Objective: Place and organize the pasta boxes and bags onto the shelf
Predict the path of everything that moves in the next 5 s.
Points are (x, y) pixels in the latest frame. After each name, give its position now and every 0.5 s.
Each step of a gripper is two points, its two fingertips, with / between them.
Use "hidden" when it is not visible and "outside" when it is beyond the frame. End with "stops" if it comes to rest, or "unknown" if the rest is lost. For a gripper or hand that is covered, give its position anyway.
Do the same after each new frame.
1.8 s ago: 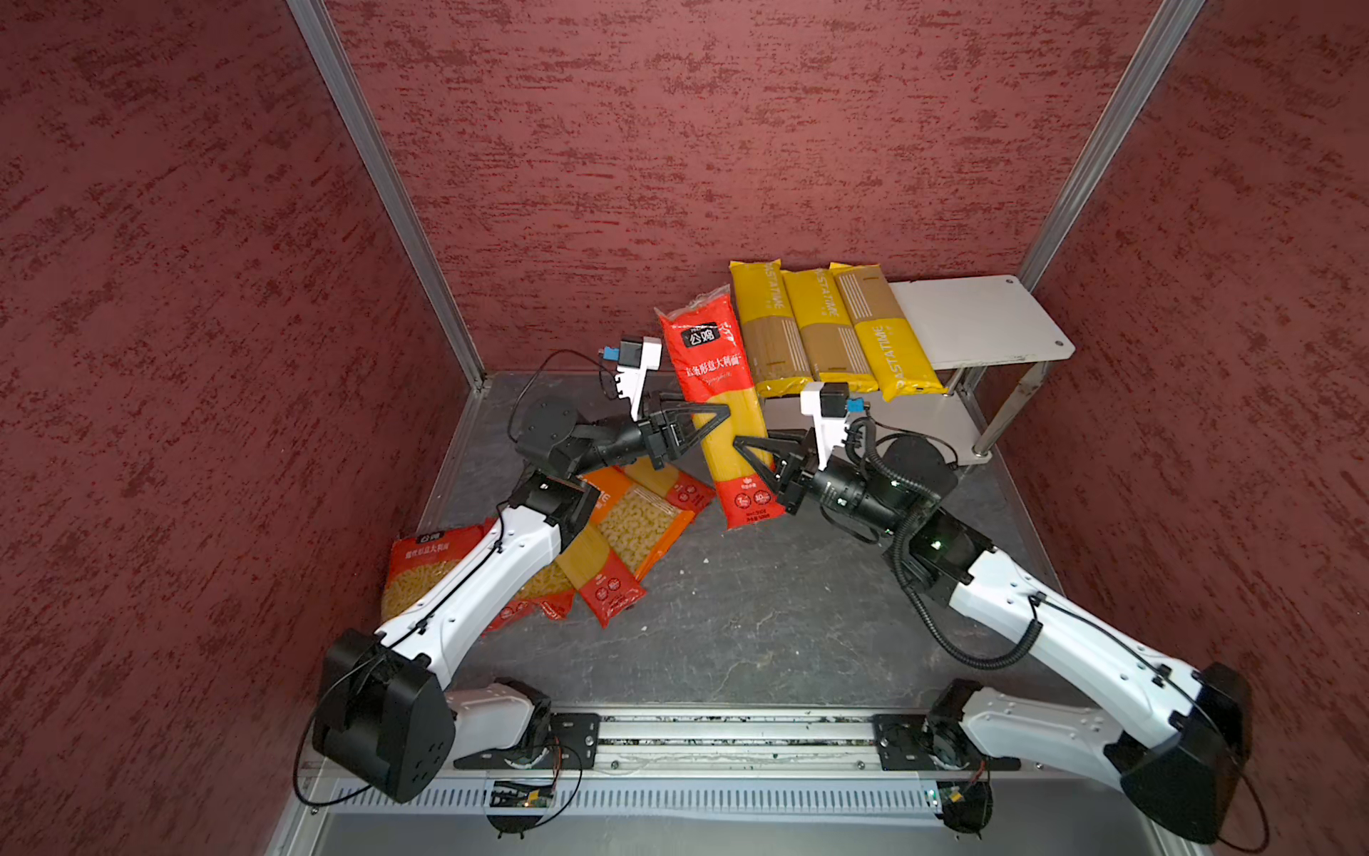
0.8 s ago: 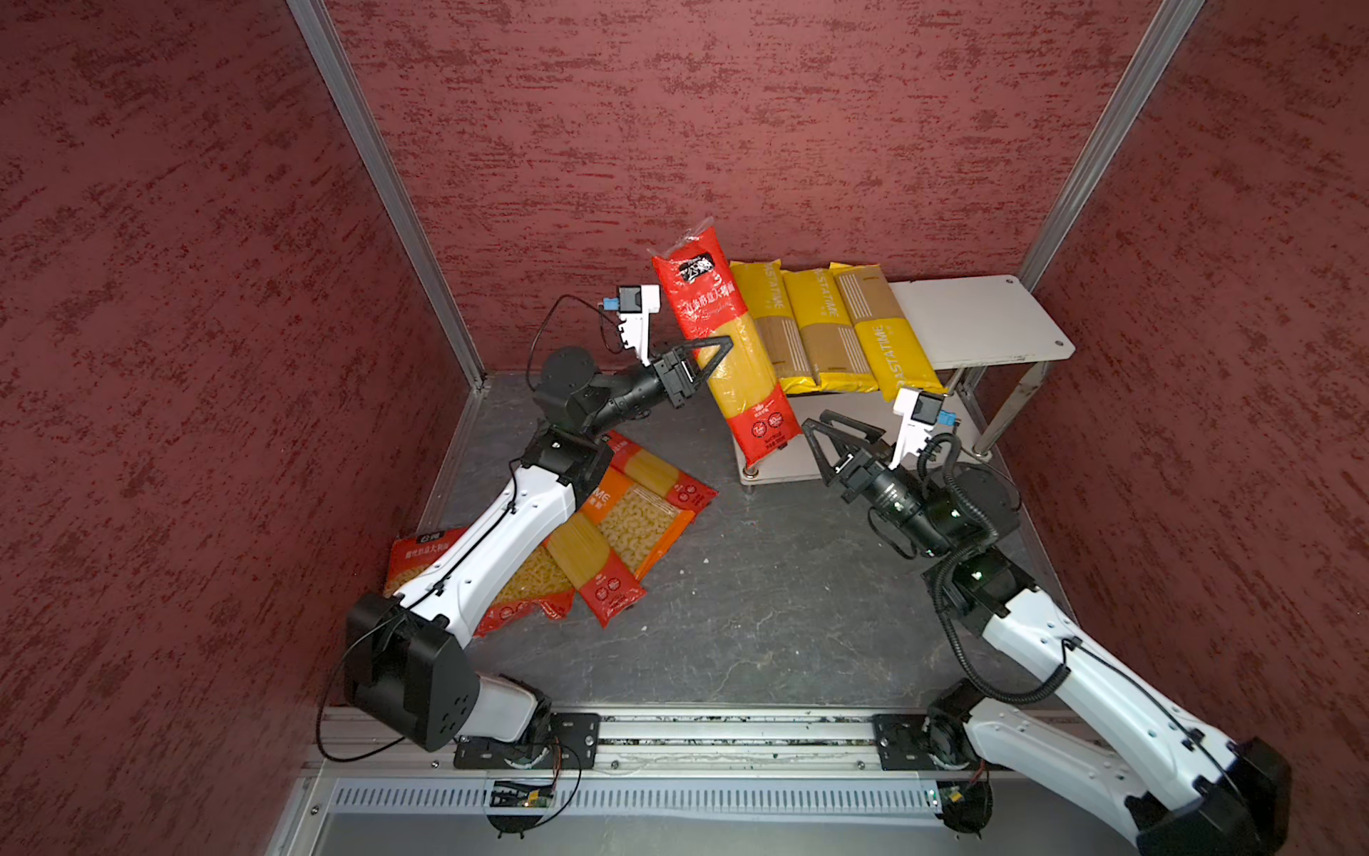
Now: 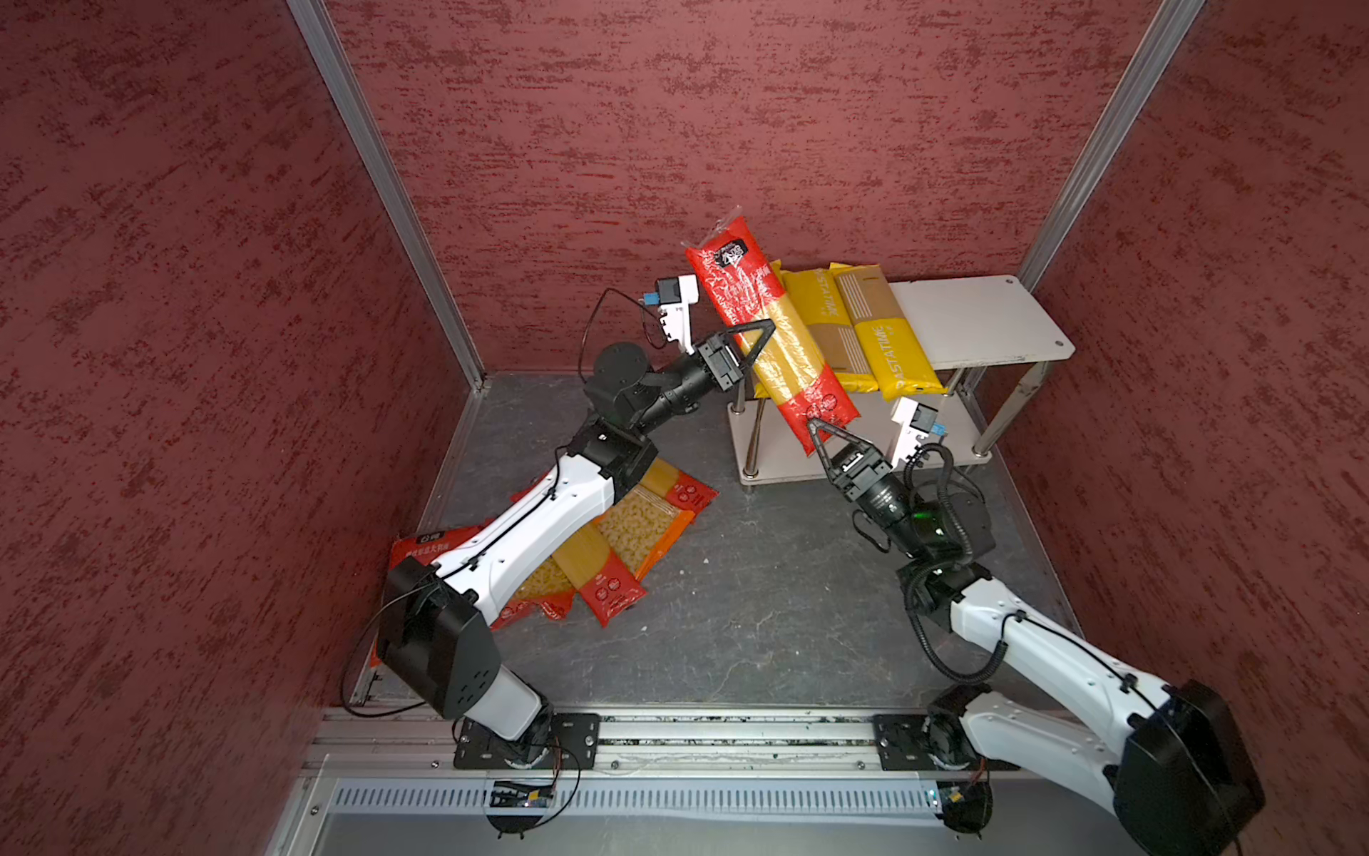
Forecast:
red spaghetti bag: (770, 334) (772, 332) (776, 332) (779, 330) (782, 325) (809, 316) (853, 304) (884, 308) (912, 316) (940, 324) (942, 324)
robot's left gripper: (766, 323)/(770, 322) (766, 319)/(769, 317) (771, 320)/(773, 318) (770, 320)/(773, 318) (767, 320)/(774, 315) (765, 320)/(774, 313) (758, 331)/(768, 325) (723, 402)/(737, 398) (715, 436)/(731, 430) stops
robot's right gripper: (813, 419)/(812, 418) (825, 412)/(822, 411) (831, 407)/(828, 407) (832, 407)/(830, 406) (843, 394)/(841, 394) (867, 372)/(866, 373) (908, 352)/(906, 354) (979, 343)/(977, 346) (984, 358)/(983, 363) (975, 363)/(970, 381) (969, 363)/(968, 369)

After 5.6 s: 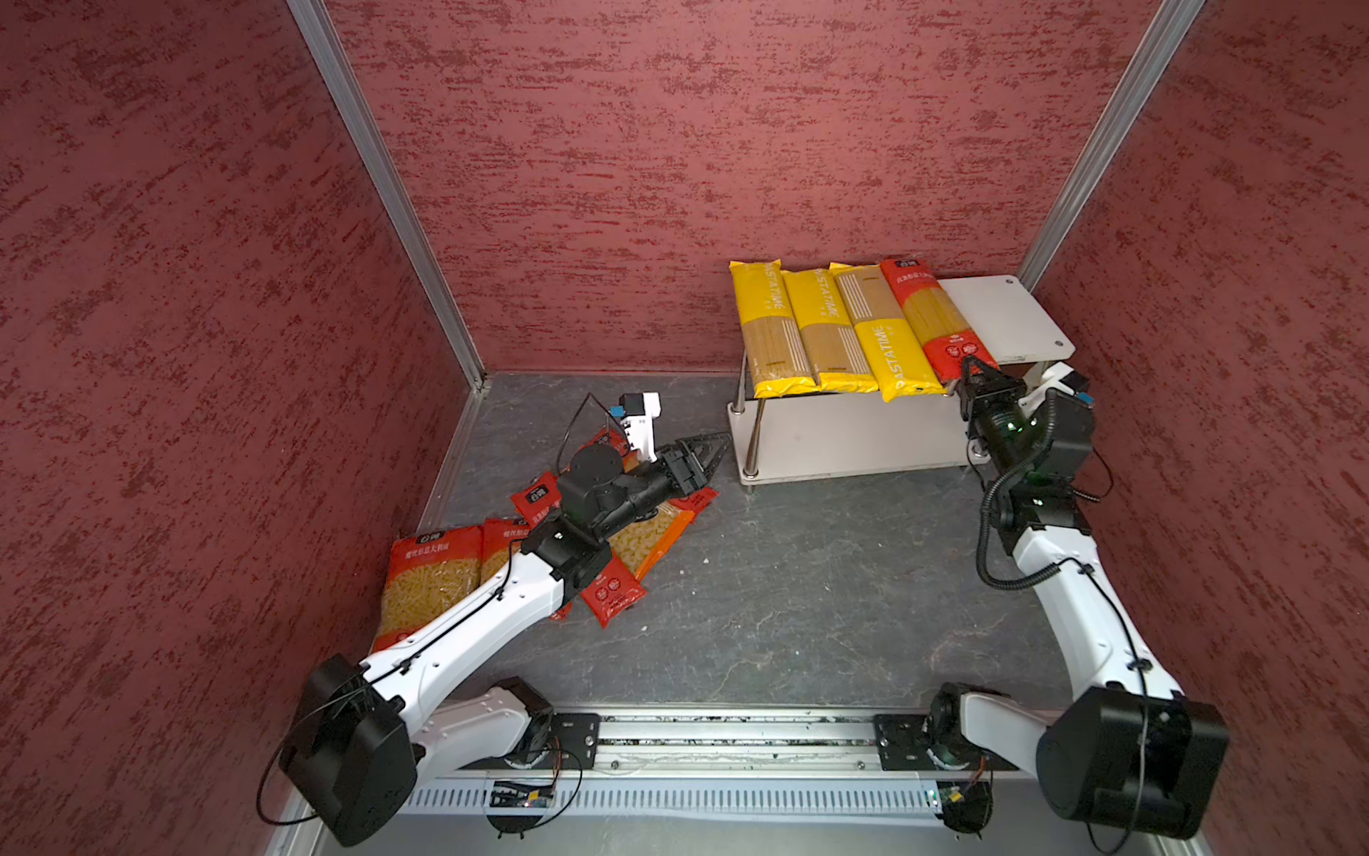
red spaghetti bag: (580, 550) (580, 550) (580, 550) (580, 550) (580, 550) (579, 550) (578, 550) (636, 550) (667, 555) stops
robot's left gripper: (711, 443)/(730, 438) (712, 445)/(731, 439) (689, 444)/(709, 438) (644, 483)/(673, 475) (570, 542)/(599, 522) (552, 563)/(580, 539) (558, 559)/(584, 536) (571, 543)/(599, 523) (614, 555)/(640, 541) (634, 573)/(653, 563) (631, 560)/(643, 553)
robot's right gripper: (969, 358)/(968, 362) (970, 355)/(967, 371) (965, 371)/(962, 394) (863, 439)/(871, 453) (723, 506)/(744, 509) (613, 563)/(634, 560) (611, 577)/(616, 577) (667, 574)/(667, 574) (691, 582)/(706, 584) (674, 571)/(692, 573) (670, 572)/(674, 572)

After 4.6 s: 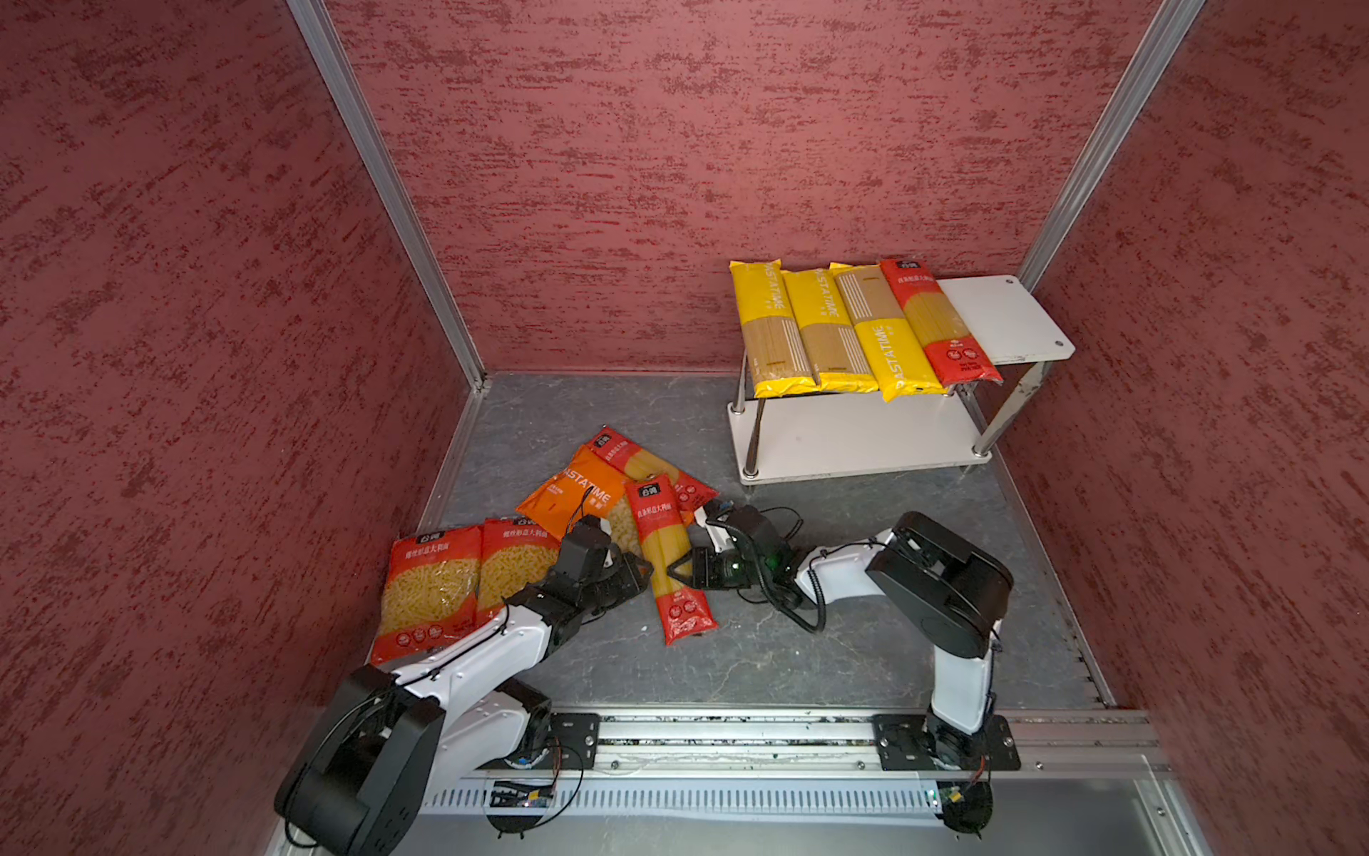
red spaghetti bag: (670, 559) (670, 553) (678, 485) (695, 450) (713, 441) (718, 422) (716, 366) (739, 345) (752, 346) (759, 349) (782, 325)
robot's left gripper: (637, 577)/(652, 569) (619, 538)/(633, 529) (607, 448)/(627, 443) (685, 445)/(700, 454) (711, 426)/(714, 433) (718, 416)/(721, 421) (708, 347)/(712, 350) (725, 332)/(730, 333) (744, 335)/(748, 334) (745, 332)/(751, 330) (738, 326)/(753, 321)
robot's right gripper: (668, 572)/(682, 573) (673, 571)/(677, 571) (674, 508)/(678, 505) (705, 484)/(709, 478) (724, 479)/(727, 473) (741, 469)/(753, 455) (779, 471)/(793, 470) (802, 456)/(804, 453) (804, 434)/(806, 431) (810, 426)/(810, 424) (836, 390)/(836, 389)

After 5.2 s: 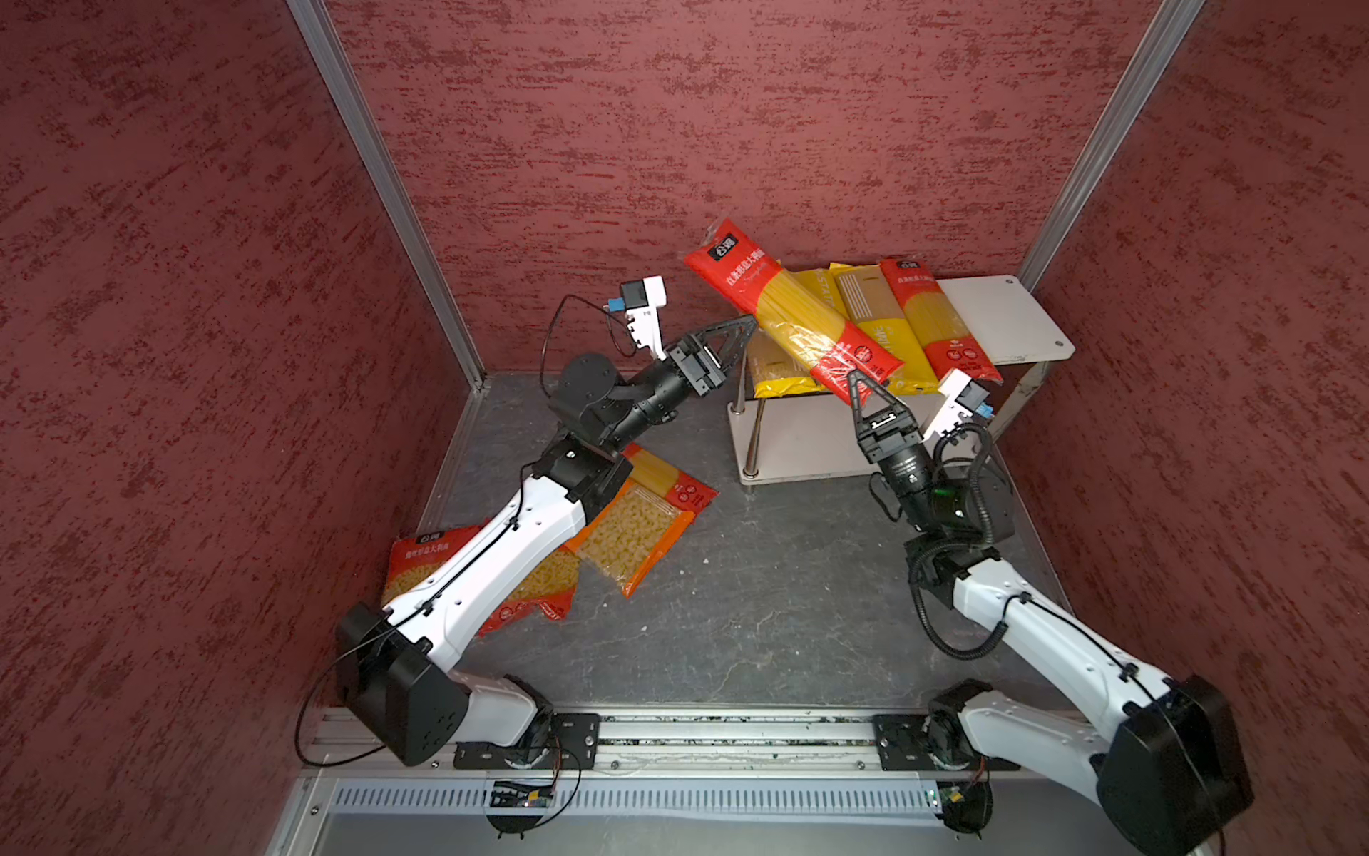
red spaghetti bag: (791, 315) (859, 302) (982, 286) (1023, 301) (1004, 317) (993, 321) stops
robot's left gripper: (737, 326)/(753, 320) (735, 327)/(752, 322) (713, 391)/(732, 385) (707, 412)/(727, 404) (708, 417)/(728, 408) (707, 417)/(726, 408) (703, 429)/(722, 419) (703, 429)/(721, 419) (703, 429)/(722, 420) (703, 429)/(721, 420) (682, 455)/(708, 449)
robot's right gripper: (857, 370)/(857, 369) (909, 350)/(909, 351) (1041, 328)/(1040, 330) (1051, 345)/(1051, 348) (1035, 356)/(1034, 359) (1021, 360)/(1018, 375) (1029, 393)/(1025, 412) (1040, 363)/(1034, 379) (1029, 367)/(1027, 371) (1024, 361)/(1017, 377) (946, 404)/(946, 419)

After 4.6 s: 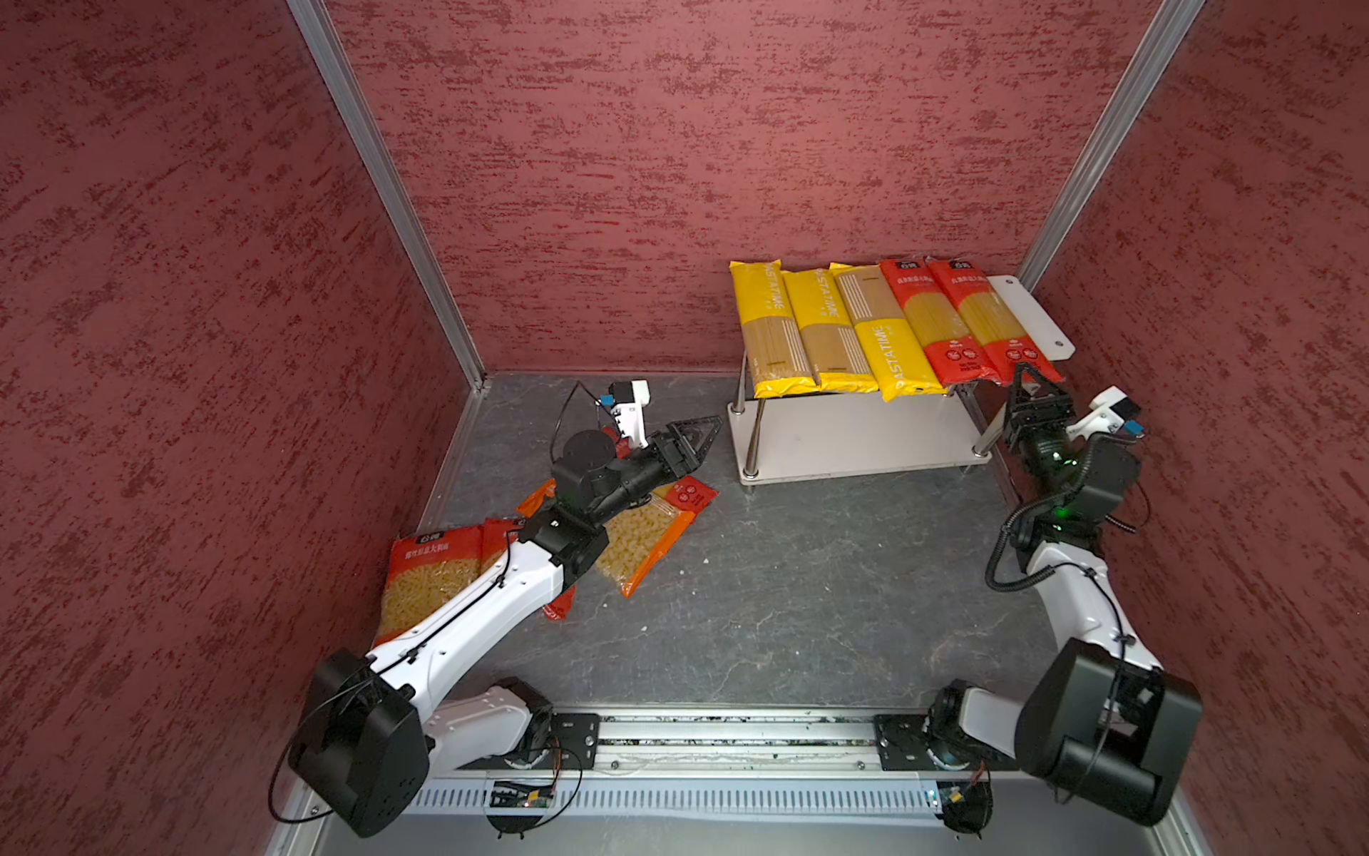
red spaghetti bag: (650, 471) (650, 471) (650, 471) (650, 471) (650, 471) (650, 471) (650, 473) (655, 474) (656, 475) (655, 475) (694, 505)
robot's left gripper: (700, 430)/(719, 421) (673, 466)/(702, 460) (641, 518)/(672, 511) (608, 533)/(639, 520) (581, 543)/(612, 526) (585, 543)/(614, 526) (591, 542)/(620, 526) (597, 539)/(626, 523) stops
robot's right gripper: (1023, 364)/(1015, 383) (922, 417)/(924, 431) (781, 498)/(800, 505) (668, 536)/(691, 531) (639, 471)/(659, 466) (659, 485)/(676, 479) (691, 514)/(706, 508) (713, 533)/(734, 537) (696, 510)/(707, 523) (693, 513)/(694, 514) (734, 548)/(734, 548)

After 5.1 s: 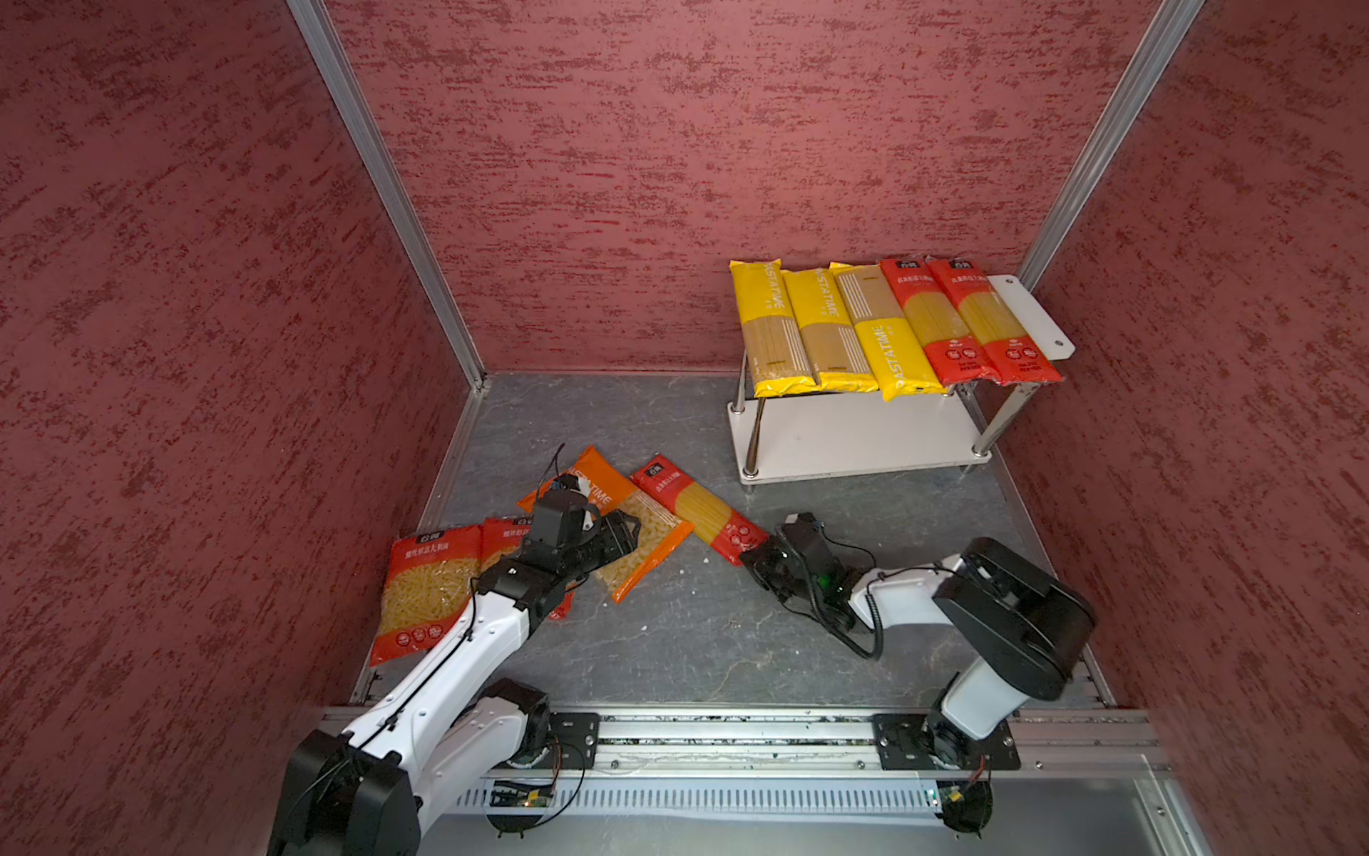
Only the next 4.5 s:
red spaghetti bag: (699, 509) (714, 541) (721, 546) (717, 544) (714, 542) (707, 534) (688, 498) (679, 458) (694, 437) (710, 422)
robot's left gripper: (611, 538)/(640, 524) (641, 544)/(670, 533) (677, 561)/(707, 554) (694, 575)/(718, 568) (698, 570)/(711, 566) (653, 519)/(675, 509) (630, 488)/(647, 470) (654, 473)/(667, 456) (686, 416)/(692, 411) (709, 411)/(717, 409)
robot's right gripper: (741, 557)/(741, 557) (729, 628)/(742, 631) (764, 558)/(785, 560) (743, 560)/(760, 562) (723, 557)/(726, 558) (727, 555)/(728, 555) (704, 505)/(705, 505) (700, 474)/(701, 474) (719, 451)/(720, 451) (732, 447)/(732, 447)

